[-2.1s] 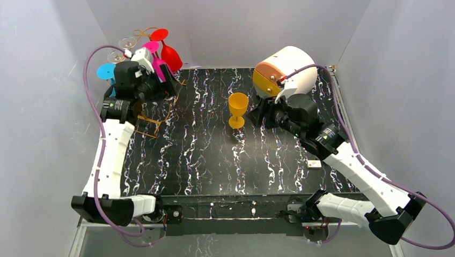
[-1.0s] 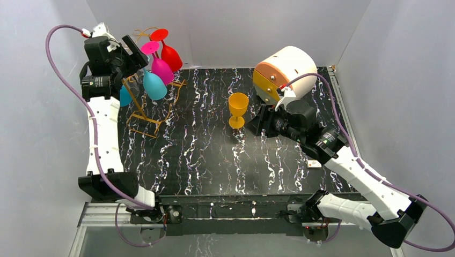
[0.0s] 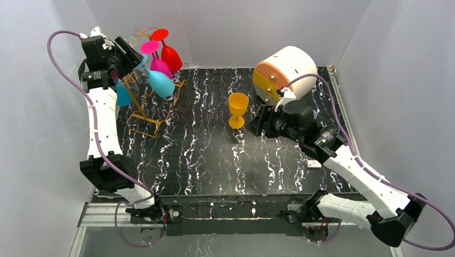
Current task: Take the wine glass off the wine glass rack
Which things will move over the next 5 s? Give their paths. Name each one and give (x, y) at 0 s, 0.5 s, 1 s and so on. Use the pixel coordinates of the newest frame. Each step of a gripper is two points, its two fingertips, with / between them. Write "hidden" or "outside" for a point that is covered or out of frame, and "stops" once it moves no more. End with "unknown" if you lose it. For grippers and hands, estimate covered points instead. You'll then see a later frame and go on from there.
robot's left gripper: (131, 65)/(141, 57) (126, 68)/(139, 57) (131, 66)/(140, 57) (133, 63)/(136, 55) (132, 65)/(138, 56) (130, 64)/(139, 55) (132, 64)/(141, 57) (134, 65)/(141, 60) (136, 64)/(140, 61) (138, 62)/(140, 60) (140, 62)/(140, 61)

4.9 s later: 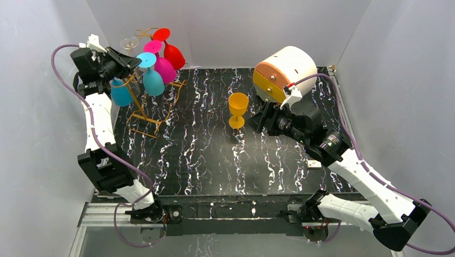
blue wine glass: (151, 76) (151, 75) (150, 75) (151, 75) (152, 74) (158, 84) (194, 106) (208, 124) (212, 135) (215, 138) (217, 138)
robot's left gripper: (139, 62)/(140, 61) (141, 61)/(141, 60) (143, 62)/(143, 61) (145, 62)/(145, 61) (146, 61)/(146, 61) (153, 75)/(153, 75) (196, 101)/(196, 101) (208, 124)/(209, 124) (210, 130)/(210, 130) (212, 133)/(212, 133) (213, 138)/(216, 138)
robot's right gripper: (246, 120)/(260, 122) (246, 120)/(260, 122) (246, 121)/(260, 122) (246, 121)/(260, 122) (245, 121)/(259, 122) (245, 120)/(259, 121) (236, 122)/(247, 122) (226, 128)/(231, 126) (221, 133)/(222, 133) (221, 135)/(221, 135) (225, 132)/(225, 132)

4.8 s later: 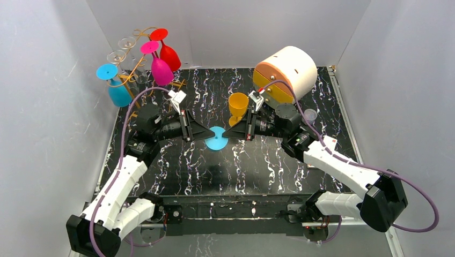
blue wine glass: (216, 138) (218, 136) (220, 135) (222, 133) (222, 133) (221, 132) (211, 126) (202, 119) (216, 124) (221, 132) (225, 140)
robot's left gripper: (214, 133)/(215, 133) (213, 138)/(216, 138) (219, 142)/(221, 142) (221, 135)/(221, 135) (222, 139)/(223, 139) (222, 140)/(222, 140) (212, 133)/(213, 134) (210, 136)/(210, 137) (213, 153)/(213, 154) (212, 163)/(211, 164) (212, 171)/(211, 172)
robot's right gripper: (222, 134)/(222, 134) (228, 130)/(228, 130) (228, 129)/(228, 129) (228, 129)/(228, 129) (228, 130)/(228, 130) (228, 130)/(228, 130) (231, 124)/(238, 123) (241, 120)/(256, 118) (245, 112)/(260, 110) (243, 111)/(254, 110) (234, 113)/(237, 115)

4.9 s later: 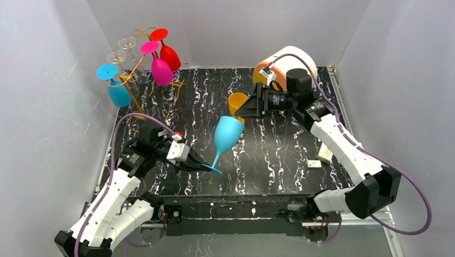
blue wine glass: (225, 139) (226, 144) (227, 149) (227, 152) (226, 156) (227, 157) (227, 157) (227, 156) (227, 156) (227, 153) (232, 143)
robot's left gripper: (212, 169)/(211, 170) (211, 173)/(211, 174) (210, 177)/(210, 178) (210, 179)/(209, 180) (207, 183)/(207, 184) (207, 185)/(206, 185) (207, 184)/(207, 185) (207, 184)/(207, 185) (208, 182)/(208, 183) (214, 169)/(203, 190) (206, 150)/(206, 176)
robot's right gripper: (235, 113)/(240, 115) (234, 118)/(235, 120) (233, 127)/(234, 128) (233, 131)/(233, 132) (232, 133)/(233, 135) (231, 130)/(233, 132) (227, 143)/(228, 146) (231, 143)/(231, 143) (231, 141)/(231, 142) (232, 139)/(232, 139) (237, 132)/(237, 132)

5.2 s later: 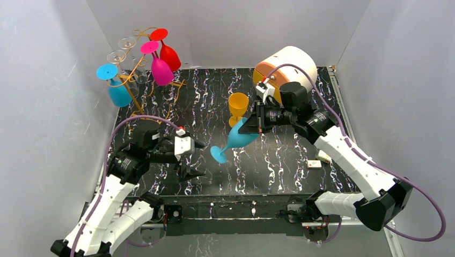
blue wine glass: (238, 138) (263, 127) (262, 116) stops
robot's left gripper: (205, 147)/(206, 173) (180, 128)/(198, 144) (174, 124)/(196, 128) (173, 121)/(195, 123) (173, 107)/(196, 106) (176, 83)/(200, 81) (151, 59)/(168, 49) (135, 49)/(150, 38) (140, 54)/(149, 46) (142, 51)/(145, 47) (143, 50)/(145, 46)
robot's right gripper: (239, 130)/(239, 130) (263, 119)/(263, 119) (258, 108)/(258, 108) (255, 111)/(255, 111) (253, 110)/(256, 110) (249, 106)/(261, 104) (246, 105)/(261, 104) (244, 104)/(259, 102) (242, 104)/(257, 102) (238, 106)/(254, 105) (237, 107)/(253, 105)

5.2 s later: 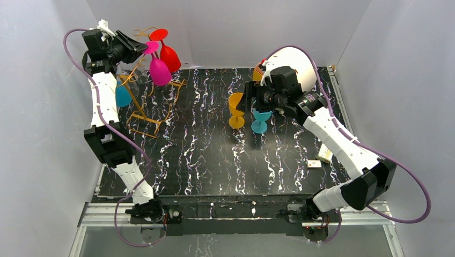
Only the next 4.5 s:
red wine glass: (167, 53) (167, 53) (166, 53) (167, 53) (168, 52) (169, 52) (170, 52) (171, 53) (173, 53) (177, 56)
robot's left gripper: (144, 49)/(146, 46) (145, 44)/(145, 43) (146, 45)/(146, 44) (149, 45)/(149, 44) (149, 45)/(149, 44) (148, 42)/(148, 42) (148, 43)/(148, 43) (148, 42)/(148, 41) (152, 45)/(152, 45) (157, 50)/(157, 49)

